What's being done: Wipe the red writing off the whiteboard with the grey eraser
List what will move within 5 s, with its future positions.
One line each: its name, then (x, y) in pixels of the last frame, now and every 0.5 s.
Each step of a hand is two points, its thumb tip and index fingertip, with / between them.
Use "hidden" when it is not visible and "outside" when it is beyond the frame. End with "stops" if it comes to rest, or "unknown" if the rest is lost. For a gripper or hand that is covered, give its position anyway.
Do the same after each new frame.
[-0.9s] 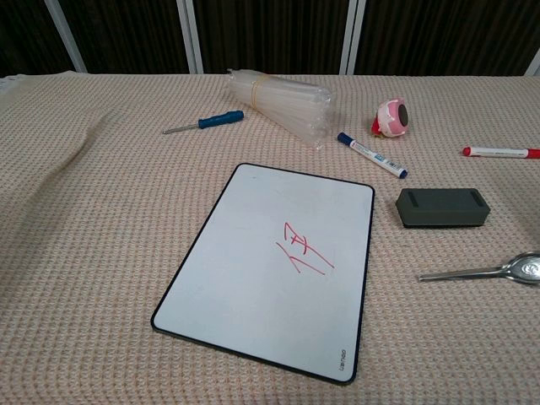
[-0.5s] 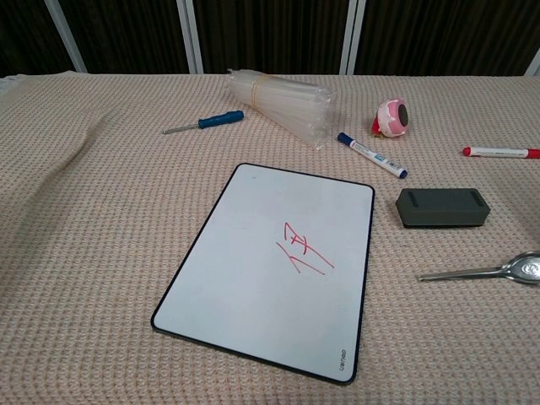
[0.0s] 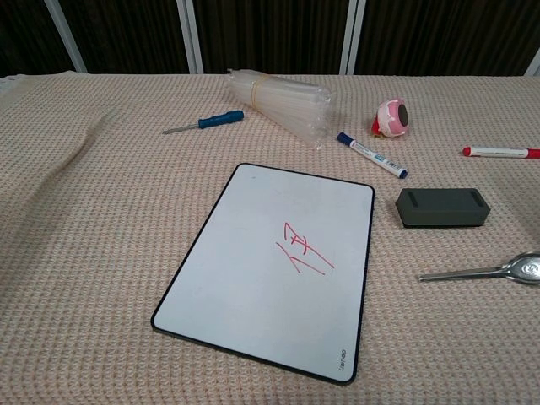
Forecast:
grey eraser: (442, 208) (442, 208) (442, 208) (442, 208) (442, 208) (442, 208) (440, 206) (419, 201) (359, 196) (312, 206) (302, 224)
five-fingered robot hand: outside outside outside (527, 225)/(480, 149) (490, 226)/(453, 170) (455, 221)/(428, 185) (442, 219)/(421, 188) (419, 214)/(401, 185) (360, 210)/(343, 180) (310, 220)/(299, 189) (300, 240)/(286, 207)

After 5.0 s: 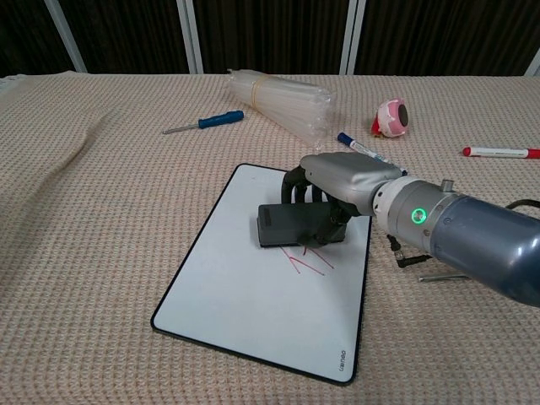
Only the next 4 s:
grey eraser: (302, 224) (312, 258) (313, 257) (332, 233) (365, 210) (403, 207) (429, 216) (439, 221) (439, 221)
five-fingered robot hand: (300, 240)/(286, 207) (312, 277)/(294, 240) (314, 275)/(294, 239) (332, 250)/(315, 215) (364, 227)/(348, 192) (401, 223)/(384, 189) (428, 231)/(409, 198) (444, 234)/(419, 192) (462, 229)/(415, 149)

